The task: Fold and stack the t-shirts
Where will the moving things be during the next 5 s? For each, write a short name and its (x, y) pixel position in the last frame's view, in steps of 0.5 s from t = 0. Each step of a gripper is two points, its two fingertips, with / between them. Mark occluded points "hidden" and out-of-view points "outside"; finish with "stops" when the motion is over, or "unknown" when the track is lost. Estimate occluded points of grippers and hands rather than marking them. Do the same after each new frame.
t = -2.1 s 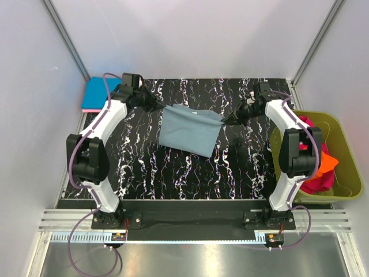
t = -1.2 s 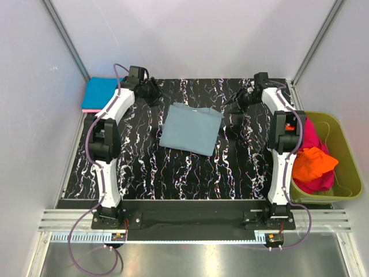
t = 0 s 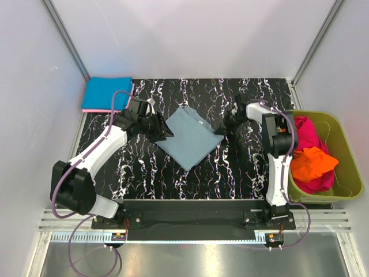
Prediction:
grey-blue t-shirt: (189, 137) (175, 149) (175, 149) (175, 149) (175, 149) (176, 149) (176, 149) (177, 149) (178, 149) stops
robot's left gripper: (167, 138)/(173, 135) (179, 137)/(189, 135) (188, 141)/(197, 142) (188, 142)/(195, 143) (190, 144)/(190, 144) (188, 138)/(188, 138) (188, 137)/(188, 137) (191, 138)/(191, 138) (196, 139)/(196, 139) (197, 140)/(201, 140) (189, 123)/(199, 122)
robot's right gripper: (213, 134)/(214, 135) (211, 141)/(216, 146) (209, 142)/(215, 147) (208, 145)/(214, 151) (208, 146)/(210, 149) (197, 143)/(197, 143) (194, 144)/(194, 144) (194, 144)/(194, 144) (194, 144)/(194, 144) (197, 144)/(197, 144) (215, 137)/(222, 142)

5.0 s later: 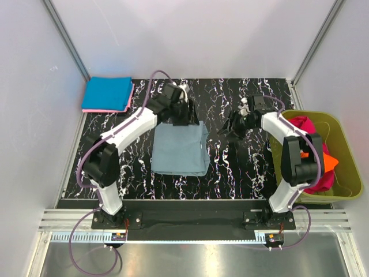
robot's left gripper: (189, 125)/(199, 125) (196, 127)/(206, 127) (194, 129)/(204, 130) (196, 127)/(202, 127) (200, 126)/(200, 126) (201, 128)/(204, 128) (179, 107)/(187, 107) (168, 148)/(172, 147) (180, 152)/(183, 151) (206, 163)/(210, 163) (211, 176)/(214, 176)
robot's right gripper: (217, 135)/(223, 140) (201, 154)/(210, 159) (201, 162)/(207, 164) (200, 164)/(206, 166) (203, 168)/(203, 168) (204, 173)/(204, 173) (205, 159)/(211, 161) (192, 138)/(192, 138) (208, 136)/(209, 137) (206, 130)/(206, 130) (205, 133)/(205, 133)

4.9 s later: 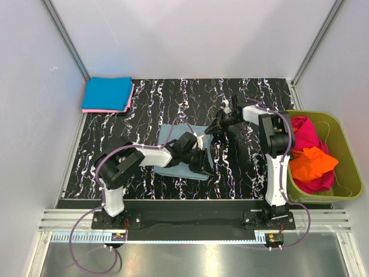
grey-blue t-shirt: (184, 152) (186, 144) (187, 140) (187, 140) (187, 140) (187, 132) (187, 127) (186, 125) (186, 125) (190, 127) (190, 127)
robot's left gripper: (210, 174)/(213, 174) (223, 174)/(225, 174) (215, 141)/(219, 141) (153, 137)/(159, 133) (151, 154)/(155, 152) (166, 162)/(169, 161) (138, 144)/(148, 139) (148, 127)/(157, 122) (159, 138)/(165, 134) (165, 146)/(171, 142) (132, 136)/(140, 130)
robot's right gripper: (205, 132)/(206, 133) (201, 120)/(201, 121) (215, 94)/(221, 100) (214, 163)/(216, 164) (211, 169)/(211, 169) (216, 148)/(216, 148) (215, 116)/(223, 120) (199, 144)/(206, 148) (194, 152)/(201, 156) (207, 147)/(215, 151) (184, 154)/(195, 139)

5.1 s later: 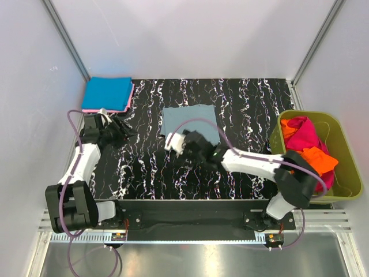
grey-blue t-shirt: (190, 127) (190, 127) (190, 127) (191, 125) (192, 123) (192, 120) (192, 119) (189, 120) (173, 115) (143, 94) (128, 93)
robot's left gripper: (129, 140)/(136, 133) (121, 141)/(127, 132) (128, 144)/(134, 133) (145, 136)/(151, 124) (161, 129)/(167, 118) (163, 131)/(170, 119) (168, 128)/(175, 116) (173, 122)/(174, 120) (161, 109)/(162, 108) (137, 80)/(137, 80) (122, 79)/(123, 79)
robot's right gripper: (183, 159)/(190, 141) (176, 156)/(175, 140) (171, 149)/(171, 146) (173, 145)/(173, 145) (176, 138)/(176, 137) (177, 127)/(177, 126) (177, 125)/(177, 125) (176, 130)/(179, 119) (197, 143)/(210, 127) (203, 153)/(217, 139) (201, 155)/(213, 140)

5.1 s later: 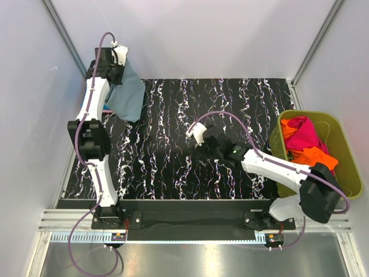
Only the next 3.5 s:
grey-blue t-shirt: (125, 92) (119, 89) (114, 85) (114, 85) (112, 89) (110, 93) stops
robot's left gripper: (118, 79)/(119, 79) (110, 78)/(111, 78) (99, 72)/(100, 72) (98, 75)/(99, 75) (94, 81)/(95, 81) (79, 81)/(94, 77) (129, 89)/(147, 88) (157, 165)/(166, 164)
robot's right gripper: (200, 155)/(212, 140) (195, 154)/(207, 139) (192, 151)/(204, 136) (191, 150)/(203, 136) (188, 150)/(200, 136) (191, 151)/(204, 137) (201, 160)/(218, 153) (206, 170)/(220, 173)

